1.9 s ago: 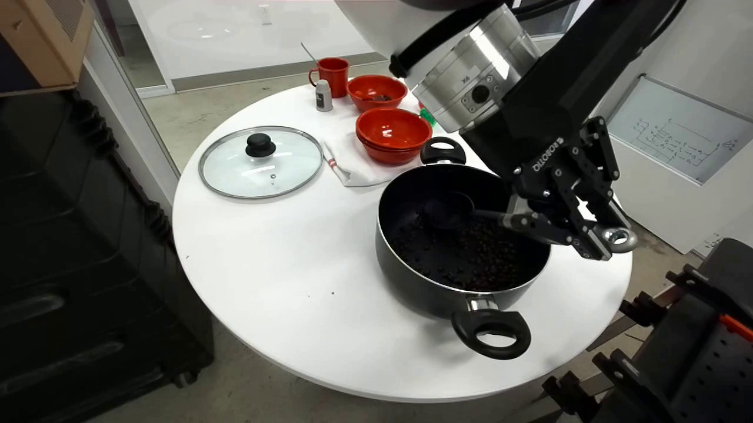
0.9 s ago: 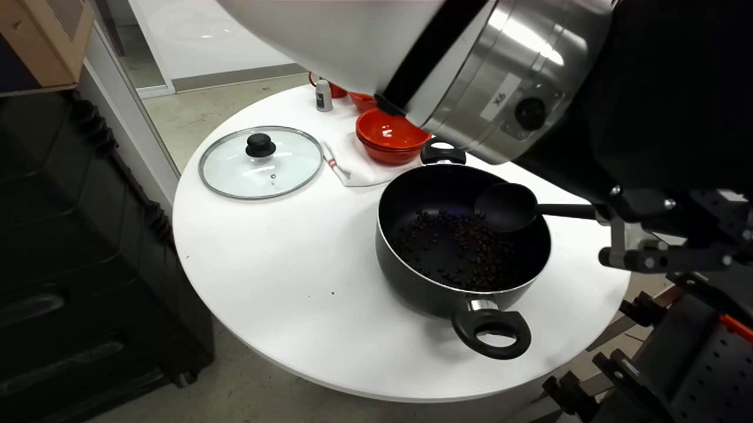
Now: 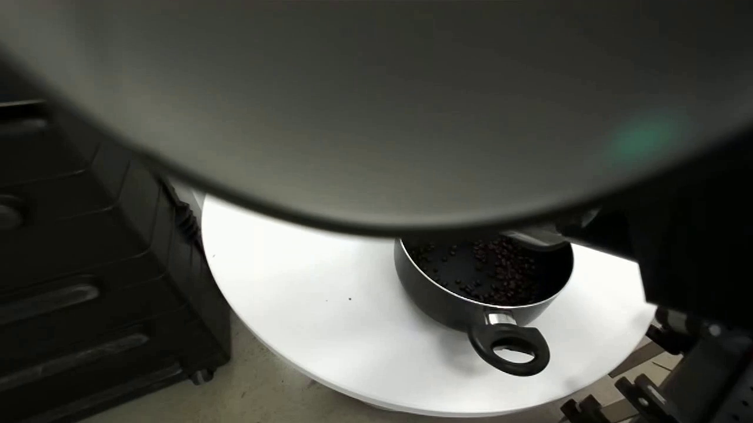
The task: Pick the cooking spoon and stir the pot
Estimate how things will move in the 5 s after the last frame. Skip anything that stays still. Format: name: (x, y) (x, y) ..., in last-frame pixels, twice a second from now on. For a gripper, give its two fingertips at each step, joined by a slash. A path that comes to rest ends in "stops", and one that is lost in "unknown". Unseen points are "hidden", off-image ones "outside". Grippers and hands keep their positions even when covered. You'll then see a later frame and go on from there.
black cooking spoon: hidden hidden (627, 176) (647, 142) (644, 144) (619, 155) (594, 166) (572, 172) (551, 172) (542, 173) (542, 173)
black robot gripper: outside outside outside outside outside outside outside (632, 202)/(643, 193) (599, 211)/(611, 204) (582, 217)/(595, 210) (574, 218)/(600, 212)

